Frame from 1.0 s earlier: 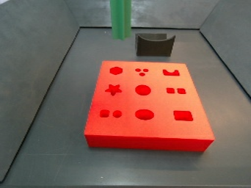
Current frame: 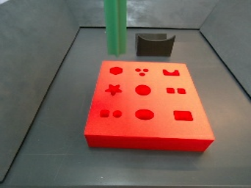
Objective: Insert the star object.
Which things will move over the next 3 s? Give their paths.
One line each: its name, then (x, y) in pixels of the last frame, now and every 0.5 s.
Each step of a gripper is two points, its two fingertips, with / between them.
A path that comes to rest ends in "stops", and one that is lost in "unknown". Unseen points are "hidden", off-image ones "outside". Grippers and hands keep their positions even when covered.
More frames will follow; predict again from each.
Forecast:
green star peg: (115, 16) (115, 29) (115, 42) (114, 56) (115, 57) (112, 61) (111, 66)
robot gripper: outside outside outside (104, 38)/(124, 44) (104, 40)/(124, 46) (101, 45)/(122, 51) (101, 51)/(122, 56)

